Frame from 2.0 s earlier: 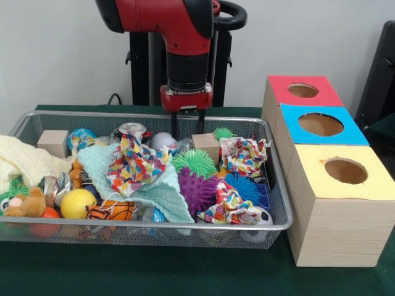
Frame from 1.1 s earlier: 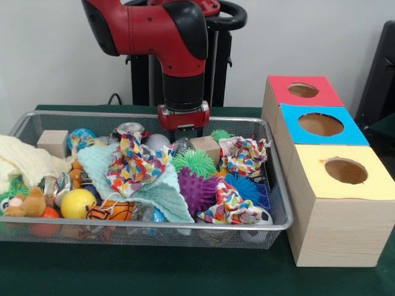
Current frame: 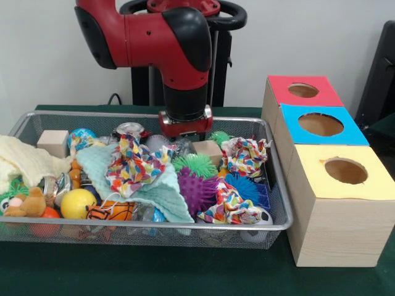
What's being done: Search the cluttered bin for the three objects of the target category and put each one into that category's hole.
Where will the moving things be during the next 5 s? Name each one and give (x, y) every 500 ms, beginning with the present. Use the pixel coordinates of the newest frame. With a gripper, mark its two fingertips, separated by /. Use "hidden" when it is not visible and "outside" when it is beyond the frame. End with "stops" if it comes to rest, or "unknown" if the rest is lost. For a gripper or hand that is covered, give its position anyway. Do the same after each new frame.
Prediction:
crushed clear plastic bottle: (182, 150) (181, 149) (169, 148) (161, 148) (164, 154) (167, 159) (167, 154) (167, 137) (172, 115) (193, 103) (225, 97)
white baseball: (157, 147) (156, 143) (164, 144) (171, 147) stops
wooden cube: (207, 154) (208, 155) (202, 153) (197, 152) stops
gripper: (196, 154)/(178, 158) (194, 147)/(176, 150) (175, 141)/(154, 143) (168, 140)/(147, 142) (172, 146)/(159, 148) (170, 148)/(169, 148) (167, 143)/(166, 143) (166, 122)/(165, 122) (171, 97)/(170, 97) (195, 87)/(194, 87) (231, 83)/(230, 83)

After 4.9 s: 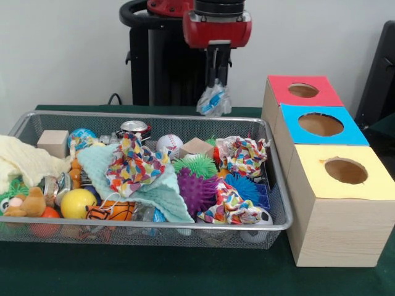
crushed clear plastic bottle: (214, 101) (252, 89) (273, 77) (279, 77) (280, 84) (291, 90) (299, 96) (306, 102) (312, 107) (319, 112) (320, 118)
gripper: (214, 86)/(213, 86) (254, 74)/(253, 74) (276, 61)/(275, 61) (280, 63)/(279, 63) (280, 71)/(279, 71) (289, 75)/(288, 75) (300, 81)/(299, 81) (307, 89)/(306, 89) (313, 93)/(312, 93) (319, 97)/(318, 97) (320, 104)/(319, 104)

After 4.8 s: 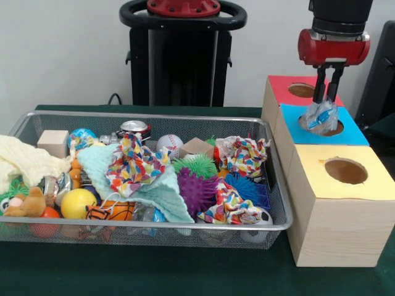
gripper: (320, 101)/(319, 101) (320, 104)/(319, 104) (322, 103)/(321, 103) (322, 106)/(321, 106) (321, 107)/(320, 107) (329, 108)/(311, 108) (328, 113)/(307, 113) (321, 115)/(300, 115) (313, 112)/(289, 112) (222, 124)/(196, 122) (124, 129)/(101, 125)

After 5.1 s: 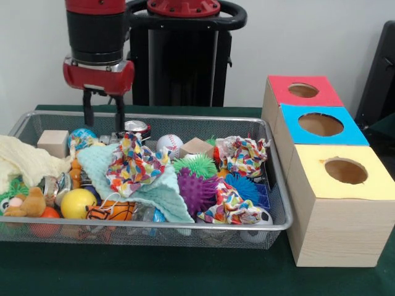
gripper: (113, 130)/(90, 126) (112, 149)/(89, 146) (135, 158)/(109, 157) (152, 188)/(122, 188) (155, 217)/(123, 217) (152, 219)/(121, 219) (152, 216)/(120, 216) (153, 211)/(121, 211) (166, 209)/(136, 210) (171, 219)/(143, 221) (176, 222)/(149, 225)

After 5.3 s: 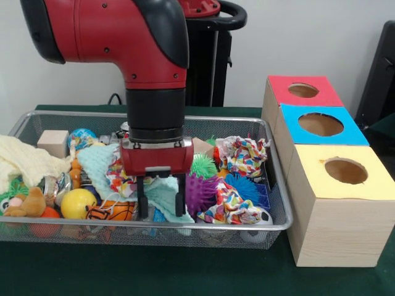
clear plastic bottle with blue label: (156, 219) (156, 219) (156, 219) (156, 219) (155, 220) (155, 222) (157, 222) (161, 222) (162, 222) (162, 223) (166, 223)
gripper: (174, 216)/(146, 219) (127, 187)/(98, 187) (106, 185)/(77, 185) (136, 191)/(108, 193) (144, 201)/(117, 203) (147, 210)/(122, 213) (152, 210)/(127, 214) (163, 211)/(139, 214) (163, 210)/(138, 214) (162, 218)/(138, 221) (151, 225)/(150, 225)

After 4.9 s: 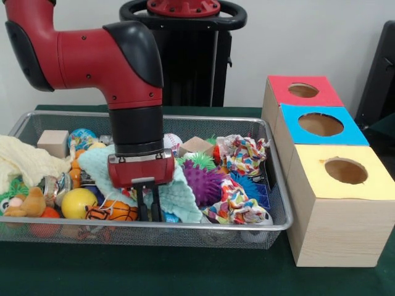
clear plastic bottle with blue label: (165, 223) (168, 223) (165, 208) (161, 179) (164, 160) (175, 155) (181, 154) (184, 154) (209, 149) (228, 141) (240, 127)
mint green cloth: (143, 184) (144, 183) (142, 175) (129, 175) (138, 183) (141, 186) stops
gripper: (150, 224)/(148, 224) (152, 224)/(151, 224) (149, 212)/(148, 212) (138, 181)/(136, 181) (138, 159)/(137, 159) (151, 155)/(150, 156) (157, 154)/(155, 154) (158, 154)/(157, 154) (184, 150)/(183, 151) (207, 143)/(206, 143) (225, 126)/(224, 126)

